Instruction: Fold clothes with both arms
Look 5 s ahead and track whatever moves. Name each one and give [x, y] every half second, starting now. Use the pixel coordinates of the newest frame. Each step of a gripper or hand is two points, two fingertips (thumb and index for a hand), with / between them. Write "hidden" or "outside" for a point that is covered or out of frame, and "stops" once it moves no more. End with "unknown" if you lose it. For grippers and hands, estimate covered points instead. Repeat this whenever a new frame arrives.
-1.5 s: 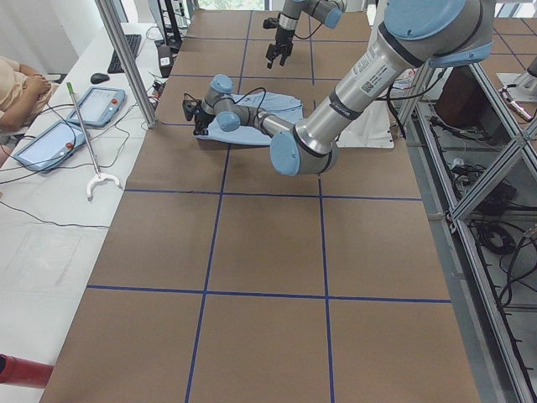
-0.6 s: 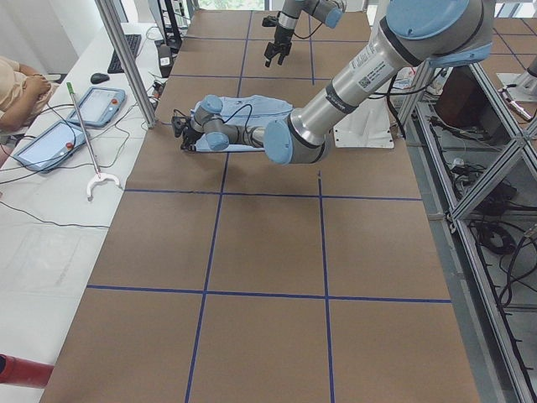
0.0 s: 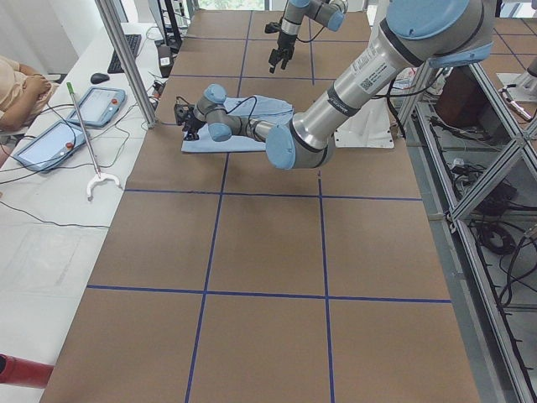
robot's left gripper: [186, 141]/[184, 132] [202, 145]/[201, 136] [206, 148]/[204, 139] [206, 150]/[204, 141] [206, 151]/[204, 142] [206, 151]/[204, 142] [206, 151]/[204, 142] [206, 149]/[204, 140] stops
robot's right gripper: [272, 74]/[282, 71] [279, 88]/[284, 81] [289, 102]/[287, 94] [291, 105]/[288, 97] [291, 113]/[287, 106] [290, 115]/[287, 110] [288, 112]/[287, 112] [286, 106]/[286, 106] [287, 101]/[287, 101] stops

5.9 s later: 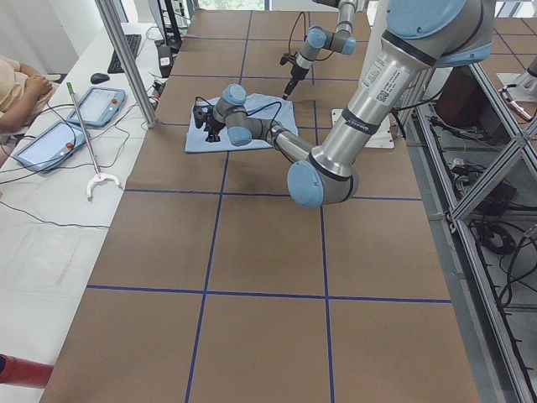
robot's left gripper: [207, 141]/[206, 132] [208, 141]/[206, 131] [208, 139]/[206, 130] [208, 139]/[207, 129] [208, 139]/[207, 129] [208, 138]/[207, 129] [210, 136]/[208, 126] [261, 124]/[258, 114] [304, 131]/[299, 122] [311, 140]/[305, 132] [307, 143]/[301, 135]

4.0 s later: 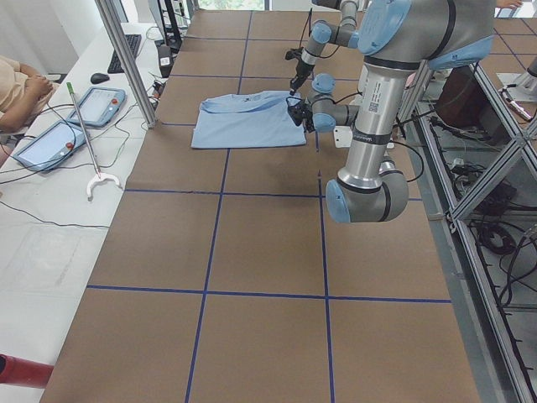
robot's left gripper: [304, 131]/[298, 122] [311, 140]/[305, 132] [307, 143]/[301, 135] [307, 144]/[302, 136] [307, 145]/[302, 138] [306, 145]/[303, 141] [305, 140]/[304, 140] [308, 129]/[308, 128] [303, 112]/[303, 112] [269, 104]/[269, 104] [246, 111]/[246, 111]
robot's right gripper: [292, 96]/[292, 96] [293, 97]/[293, 97] [293, 97]/[293, 97] [293, 97]/[293, 97] [294, 97]/[294, 97] [294, 97]/[294, 97] [294, 97]/[294, 97] [303, 97]/[303, 96] [302, 82]/[302, 82] [281, 76]/[281, 76] [259, 84]/[259, 84]

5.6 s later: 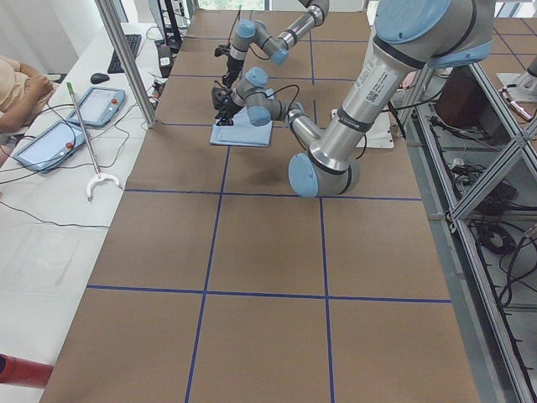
human hand: [44, 78]/[53, 86] [45, 78]/[54, 85] [46, 77]/[54, 85] outside outside outside outside outside outside [57, 70]/[65, 73] [46, 57]/[53, 55]
robot's left gripper: [215, 125]/[214, 120] [210, 130]/[209, 113] [211, 144]/[216, 126] [188, 164]/[202, 148] [182, 196]/[199, 176] [211, 215]/[225, 191] [232, 237]/[243, 212] [233, 268]/[242, 240] [227, 276]/[241, 249] [222, 269]/[238, 243] [220, 260]/[237, 234]
robot's right gripper: [223, 92]/[226, 90] [214, 82]/[221, 76] [223, 58]/[228, 52] [233, 23]/[235, 17] [243, 11]/[243, 5] [255, 7]/[256, 1] [271, 3]/outside [274, 7]/outside stops

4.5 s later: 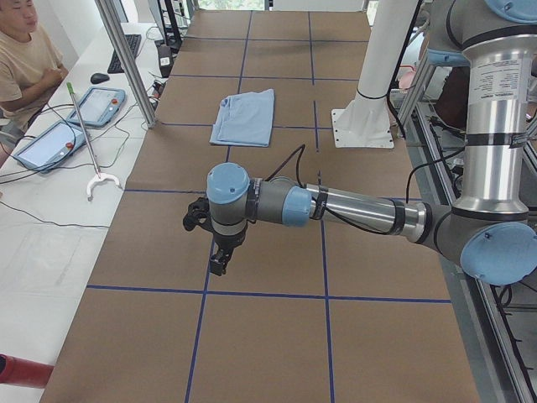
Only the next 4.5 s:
human hand: [57, 70]/[65, 73] [45, 55]/[52, 53] [33, 41]/[39, 34] [28, 34]/[33, 24] stops
robot's left gripper: [222, 268]/[238, 242] [220, 260]/[236, 234] [214, 254]/[232, 230] [212, 257]/[230, 232] [215, 261]/[228, 234] [215, 265]/[228, 238] [215, 264]/[228, 237] [214, 262]/[228, 235] stops

